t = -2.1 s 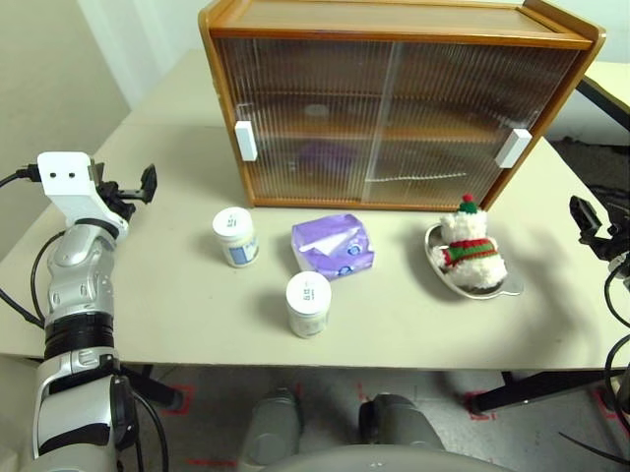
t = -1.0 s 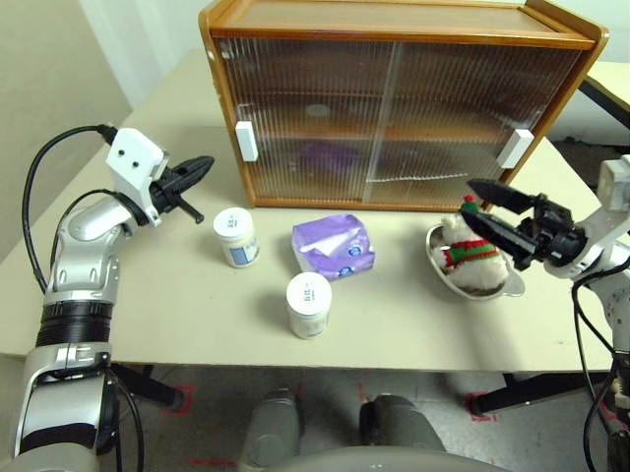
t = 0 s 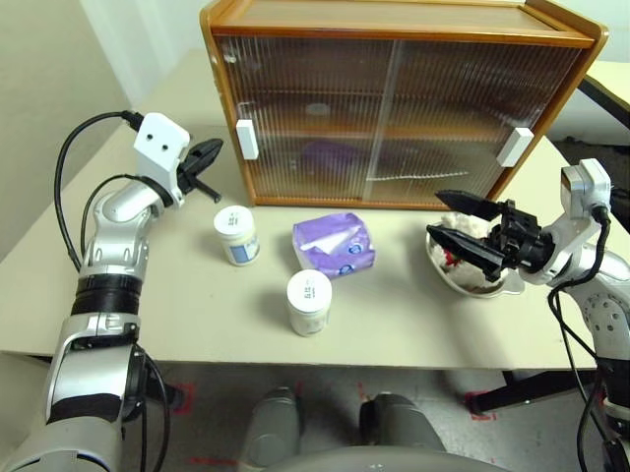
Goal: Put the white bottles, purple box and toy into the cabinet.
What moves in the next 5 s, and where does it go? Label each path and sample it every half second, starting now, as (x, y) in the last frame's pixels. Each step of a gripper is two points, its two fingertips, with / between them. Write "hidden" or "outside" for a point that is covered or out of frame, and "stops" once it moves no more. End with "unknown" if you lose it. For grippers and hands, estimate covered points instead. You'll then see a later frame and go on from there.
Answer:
ribbed glass sliding door: (309, 117) (314, 116) (320, 115) (325, 114) (344, 114) (364, 115) (389, 115) (409, 113) (406, 110) (424, 117) (443, 118)
white bottle with blue label: (237, 236) (241, 233) (245, 232) (249, 230) (248, 230) (242, 232) (232, 235) (216, 241) (213, 242) (226, 237) (238, 233)
white bottle: (310, 303) (312, 299) (317, 298) (321, 297) (319, 297) (314, 297) (305, 299) (291, 302) (287, 303) (301, 296) (310, 296)
purple tissue pack: (334, 244) (336, 243) (339, 242) (344, 241) (341, 241) (336, 240) (326, 241) (309, 242) (306, 242) (321, 241) (332, 241)
left gripper: (219, 139)/(222, 142) (232, 133)/(235, 136) (238, 127)/(241, 131) (242, 126)/(245, 129) (264, 126)/(267, 129) (287, 124)/(290, 128) (313, 123)/(316, 127) (327, 122)/(331, 125) (322, 115)/(328, 123) (199, 120)/(228, 155) (188, 203)/(218, 231)
right gripper: (426, 227)/(435, 194) (424, 230)/(435, 198) (423, 227)/(434, 194) (417, 218)/(427, 185) (414, 216)/(425, 184) (412, 212)/(424, 183) (416, 213)/(431, 185) (431, 214)/(447, 187) (428, 210)/(445, 183) (412, 209)/(423, 181) (411, 212)/(420, 183)

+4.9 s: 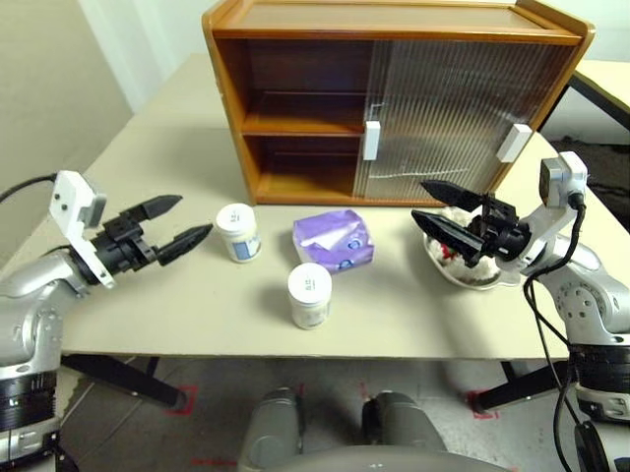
ribbed glass sliding door: (443, 118) (441, 117) (439, 117) (440, 117) (437, 116) (430, 113) stops
white bottle with blue label: (238, 233) (236, 234) (234, 235) (234, 233) (244, 215) (257, 184) (266, 167) (272, 164) (280, 162) (283, 162) (286, 163)
left gripper: (183, 197)/(214, 225) (210, 228)/(236, 256) (229, 228)/(255, 255) (235, 236)/(257, 257) (243, 220)/(265, 238) (252, 194)/(278, 207) (258, 178)/(286, 187) (262, 174)/(290, 182) (269, 173)/(297, 180) (270, 173)/(300, 181) (270, 173)/(305, 181)
right gripper: (411, 211)/(420, 183) (411, 215)/(420, 185) (411, 217)/(421, 187) (409, 217)/(420, 186) (403, 216)/(418, 185) (395, 216)/(414, 186) (372, 219)/(394, 190) (346, 220)/(369, 191) (345, 223)/(369, 194) (346, 229)/(369, 200) (345, 232)/(367, 203)

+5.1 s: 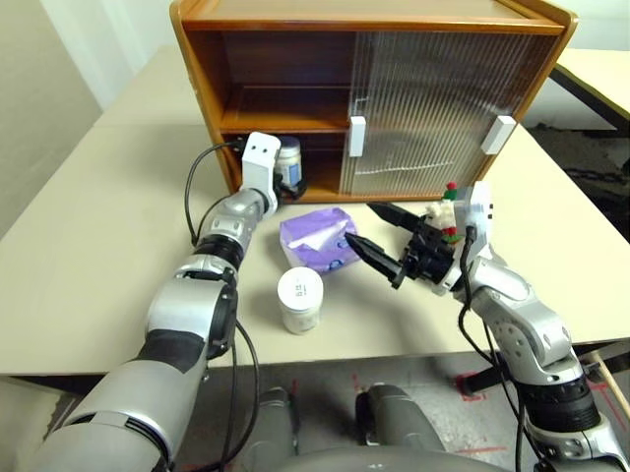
ribbed glass sliding door: (427, 111) (430, 111) (426, 111) (443, 113) (445, 113) (442, 113) (437, 112) (427, 111) (416, 109) (423, 112) (430, 114)
white bottle with blue label: (286, 163) (293, 164) (297, 164) (312, 163) (312, 163) (313, 162) (313, 161) (314, 160) (314, 159) (320, 160) (327, 160)
left gripper: (270, 173)/(306, 181) (273, 174)/(310, 184) (276, 176)/(311, 187) (278, 180)/(282, 183) (281, 171)/(285, 174) (287, 169)/(291, 172) (295, 166)/(299, 170) (291, 167)/(295, 171) (286, 167)/(290, 171) (286, 210)/(287, 233) (286, 255)/(285, 303)
right gripper: (345, 233)/(366, 204) (338, 238)/(358, 208) (336, 238)/(355, 206) (332, 242)/(349, 209) (333, 245)/(350, 211) (334, 246)/(351, 213) (336, 247)/(353, 213) (337, 244)/(356, 212) (339, 242)/(358, 210) (371, 257)/(381, 220) (403, 278)/(402, 234)

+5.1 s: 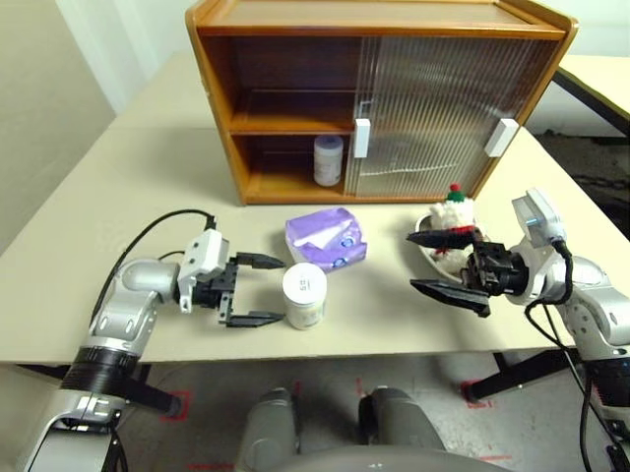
ribbed glass sliding door: (431, 114) (431, 114) (430, 114) (434, 113) (437, 112) (438, 109) (440, 104) (441, 99) (435, 98) (431, 100) (428, 105)
white bottle: (305, 296) (304, 296) (283, 266) (283, 216) (290, 181) (289, 169) (287, 161) (288, 153) (288, 153) (289, 155) (291, 158)
left gripper: (286, 265)/(285, 317) (303, 279)/(304, 333) (289, 260)/(296, 302) (285, 215)/(302, 242) (284, 185)/(308, 200) (281, 176)/(305, 185) (277, 169)/(303, 177) (277, 162)/(303, 168) (272, 162)/(307, 170) (280, 177)/(308, 187) (295, 203)/(307, 216)
right gripper: (409, 282)/(407, 237) (411, 283)/(408, 237) (409, 279)/(408, 235) (386, 276)/(389, 234) (370, 278)/(374, 236) (366, 275)/(373, 235) (362, 266)/(374, 229) (358, 261)/(374, 224) (355, 258)/(370, 221) (353, 255)/(366, 218) (350, 253)/(364, 216)

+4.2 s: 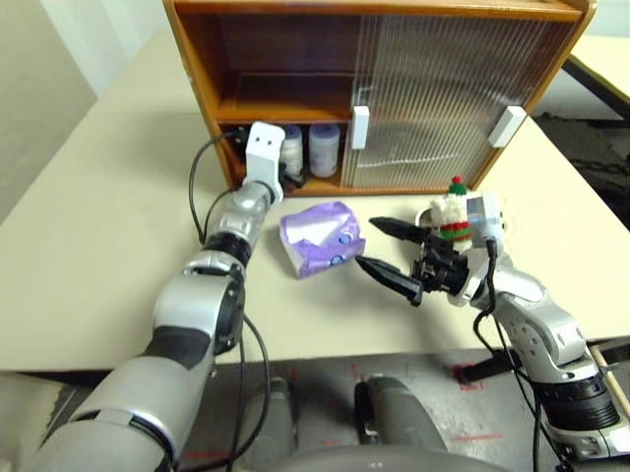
ribbed glass sliding door: (433, 97) (430, 102) (427, 106) (424, 110) (425, 111) (427, 111) (425, 110) (417, 109) (416, 109) (425, 111) (423, 112)
purple tissue pack: (321, 237) (321, 238) (320, 240) (320, 241) (313, 191) (296, 108) (297, 82) (285, 97) (283, 97) (293, 97) (293, 97)
left gripper: (271, 161)/(309, 170) (286, 187)/(308, 199) (301, 213)/(306, 227) (309, 236)/(304, 249) (293, 186)/(292, 200) (270, 101)/(275, 114) (271, 76)/(276, 87) (262, 67)/(259, 87) (265, 88)/(228, 95) (269, 110)/(266, 114) (293, 119)/(297, 123)
right gripper: (354, 257)/(368, 219) (352, 254)/(365, 217) (349, 252)/(363, 215) (348, 251)/(360, 214) (349, 248)/(363, 213) (351, 246)/(365, 210) (351, 244)/(366, 209) (354, 245)/(369, 209) (354, 245)/(370, 209) (364, 223)/(382, 193) (373, 224)/(392, 196)

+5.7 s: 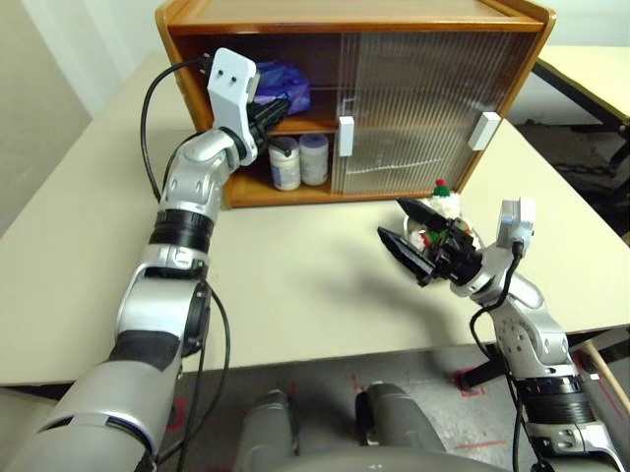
ribbed glass sliding door: (415, 110) (418, 110) (415, 109) (415, 109) (406, 110) (374, 112) (331, 114) (311, 111) (324, 106) (326, 104) (317, 101)
white bottle: (285, 163) (288, 162) (285, 162) (285, 162) (280, 164) (273, 165) (272, 164) (279, 160) (291, 154) (294, 153) (286, 153)
purple tissue pack: (270, 92) (270, 92) (269, 92) (267, 92) (263, 93) (254, 97) (252, 98) (262, 93) (280, 88) (281, 85) (270, 82)
left gripper: (286, 98)/(290, 102) (307, 121)/(310, 125) (355, 131)/(359, 135) (370, 131)/(373, 135) (356, 128)/(358, 132) (325, 131)/(328, 135) (285, 133)/(289, 136) (238, 136)/(243, 139) (216, 134)/(221, 137) (247, 120)/(251, 124) (261, 115)/(265, 119)
right gripper: (378, 227)/(397, 199) (392, 223)/(412, 195) (397, 224)/(416, 195) (395, 227)/(413, 199) (393, 228)/(410, 202) (392, 229)/(408, 202) (390, 229)/(407, 201) (389, 228)/(404, 199) (392, 228)/(405, 199) (396, 229)/(409, 200) (398, 234)/(412, 206)

